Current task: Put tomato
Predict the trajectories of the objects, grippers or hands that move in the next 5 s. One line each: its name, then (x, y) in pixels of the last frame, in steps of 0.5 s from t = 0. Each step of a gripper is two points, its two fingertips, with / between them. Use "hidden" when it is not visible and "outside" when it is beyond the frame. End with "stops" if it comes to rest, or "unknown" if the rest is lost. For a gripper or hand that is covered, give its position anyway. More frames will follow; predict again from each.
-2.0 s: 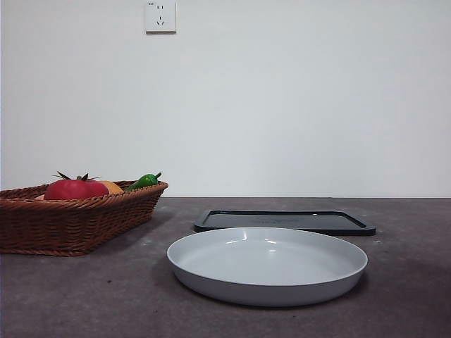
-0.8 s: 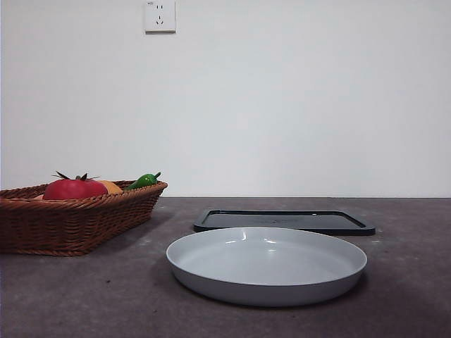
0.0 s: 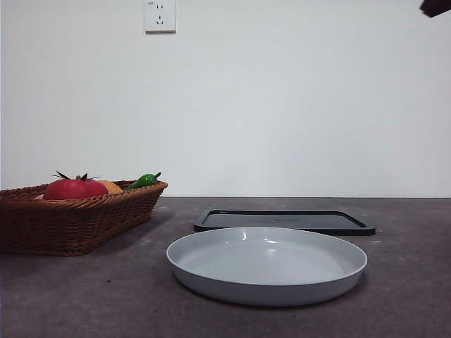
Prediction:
red tomato: (75, 205) (75, 205) (75, 205) (75, 205) (75, 205) (75, 205) (75, 205) (75, 205) (75, 205) (74, 204) (92, 139)
left gripper: outside outside outside outside (56, 47)/(10, 68) (85, 112)/(35, 126) (98, 153)/(50, 160) (102, 178)/(54, 181) (103, 194)/(54, 193) (100, 195)/(54, 195) (117, 132)/(73, 135)
right gripper: (421, 8)/(427, 15) (389, 3)/(395, 11) (371, 0)/(401, 25) (363, 0)/(408, 39) stops

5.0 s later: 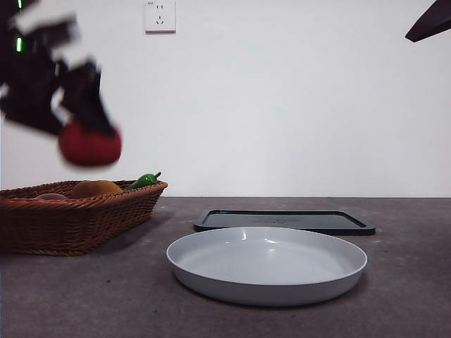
red tomato: (89, 142) (151, 83) (222, 146) (255, 208) (260, 231) (261, 233) stops
left gripper: (114, 135)/(70, 137) (174, 68)/(128, 84) (248, 131)/(198, 143) (284, 195)/(230, 198) (291, 221)/(235, 220) (290, 196)/(232, 205) (222, 58)/(172, 92) (120, 4)/(73, 39) (105, 0)/(57, 33) stops
right gripper: (363, 0)/(408, 39) (363, 0)/(408, 39) (363, 0)/(408, 39) (363, 0)/(408, 39) (363, 0)/(408, 39) (363, 0)/(408, 39) (366, 0)/(411, 42) (365, 0)/(410, 42) (352, 1)/(389, 62) (273, 108)/(322, 137) (236, 186)/(291, 193)

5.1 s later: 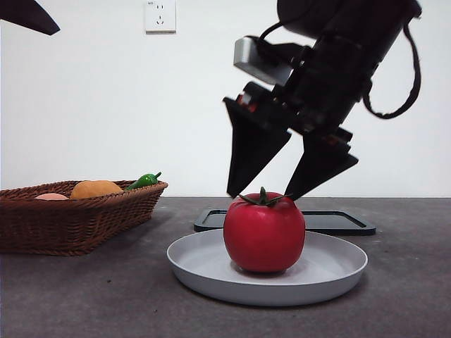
red tomato: (264, 233) (263, 232) (251, 166) (281, 166) (278, 200) stops
right gripper: (231, 196)/(288, 199) (228, 239)/(290, 227) (221, 170)/(279, 163) (259, 171)/(299, 167) (258, 205)/(297, 200) (259, 173)/(301, 174) (299, 41)/(349, 54) (363, 1)/(413, 31) (400, 1)/(439, 30) (418, 3)/(426, 13) (418, 2)/(426, 12)

